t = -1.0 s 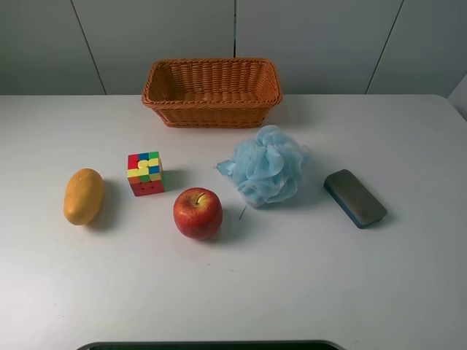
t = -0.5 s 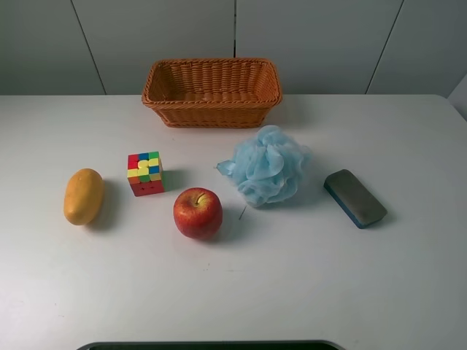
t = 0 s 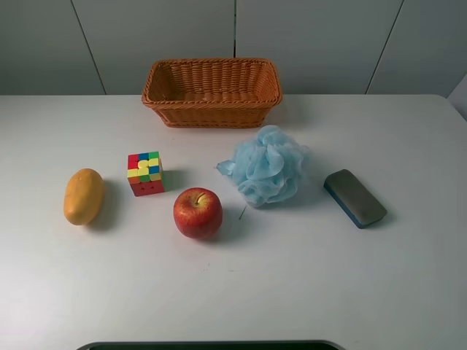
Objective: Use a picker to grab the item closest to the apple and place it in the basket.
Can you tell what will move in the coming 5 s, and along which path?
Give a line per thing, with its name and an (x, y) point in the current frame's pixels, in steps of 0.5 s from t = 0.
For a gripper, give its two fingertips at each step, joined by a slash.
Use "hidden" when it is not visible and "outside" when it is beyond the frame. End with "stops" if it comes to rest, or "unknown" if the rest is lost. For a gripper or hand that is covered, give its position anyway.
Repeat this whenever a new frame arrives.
blue mesh bath sponge: (266, 166) (266, 166) (266, 166) (266, 166) (266, 166) (266, 168) (266, 174) (268, 175) (267, 164) (256, 103) (240, 54)
black robot gripper: outside outside outside (387, 109)/(382, 90) (284, 120)/(278, 106) (250, 154)/(249, 141) (248, 193)/(261, 174) (255, 194)/(259, 184) (251, 181)/(255, 172) (233, 120)/(238, 110) (213, 68)/(218, 59)

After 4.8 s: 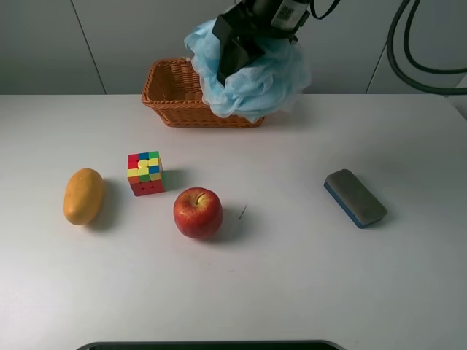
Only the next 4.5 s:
blue mesh bath sponge: (250, 67) (224, 34) (221, 33) (221, 58) (212, 72) (200, 80) stops
black robot gripper: (222, 83)/(227, 73) (200, 46)/(206, 38) (198, 42)/(203, 36) (201, 61)/(205, 51) outside outside outside outside outside outside

